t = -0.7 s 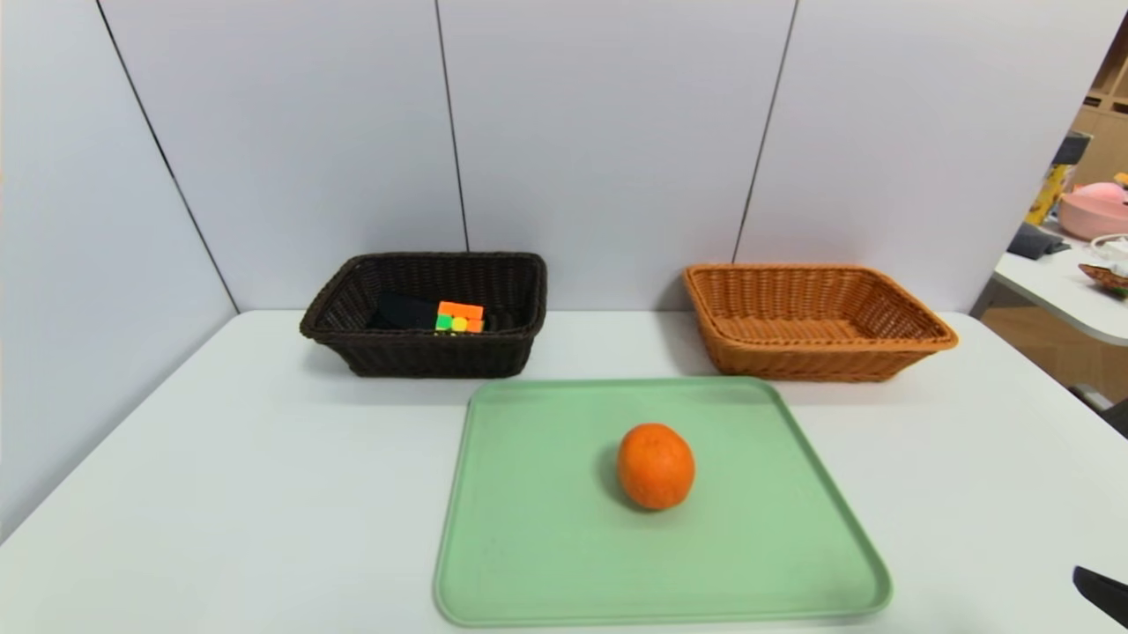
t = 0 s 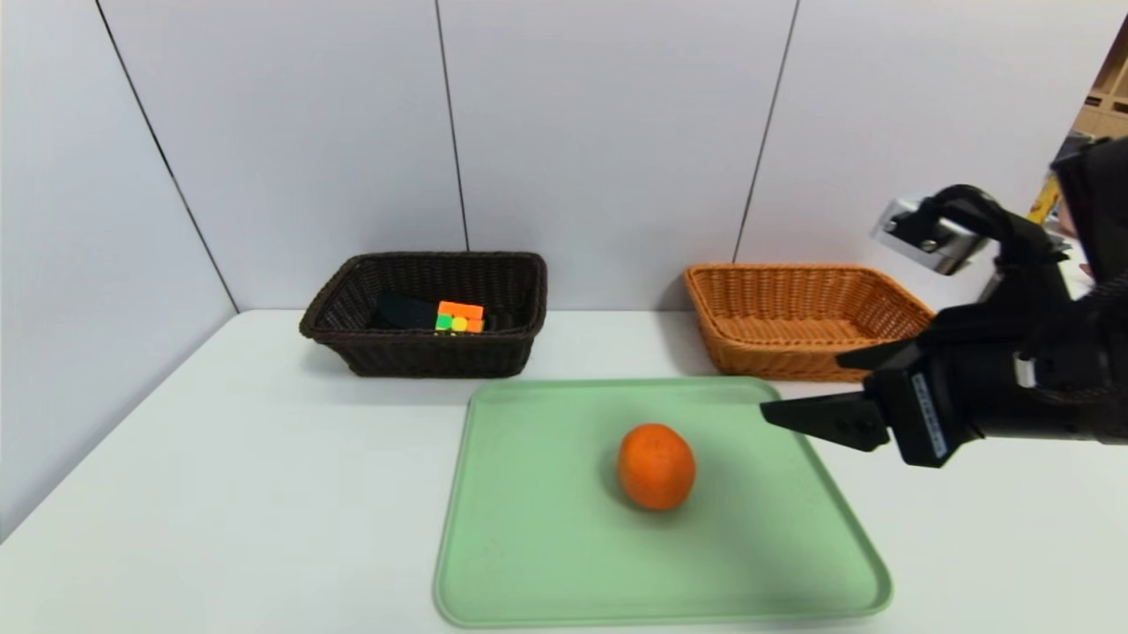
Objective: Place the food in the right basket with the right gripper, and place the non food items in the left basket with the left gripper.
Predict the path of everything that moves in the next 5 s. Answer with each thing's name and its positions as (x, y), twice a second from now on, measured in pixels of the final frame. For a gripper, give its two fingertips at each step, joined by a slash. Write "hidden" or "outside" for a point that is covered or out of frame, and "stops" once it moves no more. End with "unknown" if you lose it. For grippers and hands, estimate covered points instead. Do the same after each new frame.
orange: (656, 467) (656, 467) (656, 467) (656, 467) (656, 467) (670, 438) (700, 377) (733, 314) (791, 280) (804, 300) (803, 317)
black robot gripper: (761, 410)/(837, 359) (686, 439)/(760, 385) (632, 464)/(701, 409) (617, 482)/(679, 428) (614, 491)/(671, 441) (628, 463)/(681, 418) (659, 395)/(711, 355) (693, 325)/(746, 290) (750, 287)/(804, 259) (765, 303)/(815, 279) (763, 319)/(817, 295)

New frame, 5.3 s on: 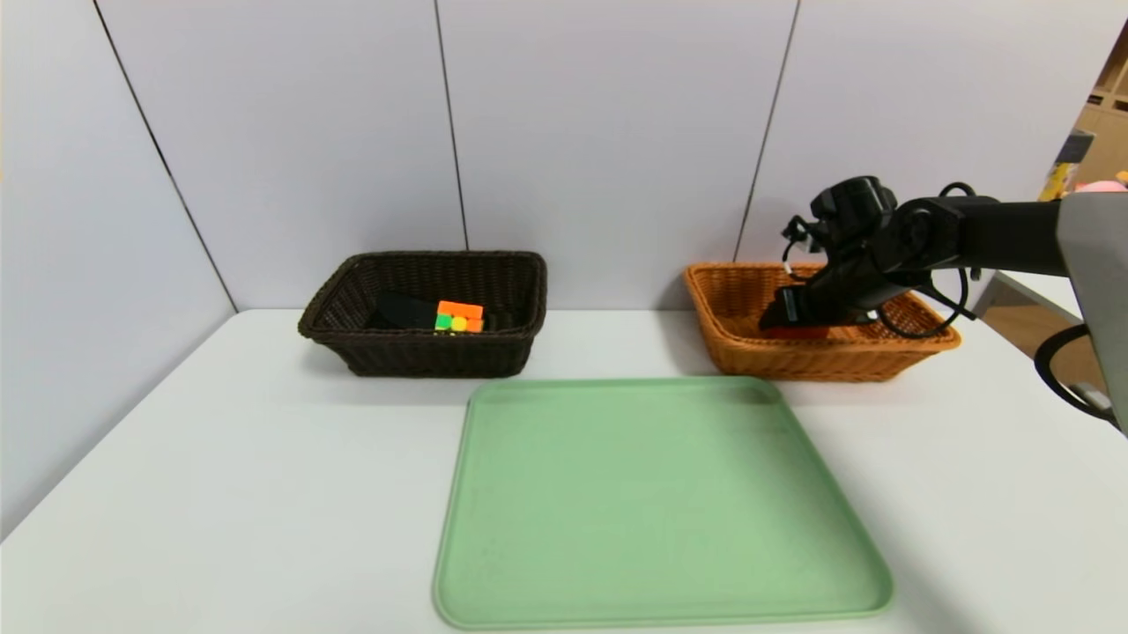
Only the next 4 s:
black robot gripper: (760, 326)/(820, 301) (773, 308)/(830, 281) (880, 311)/(947, 278) (1051, 393)/(1126, 356) outside outside outside outside outside

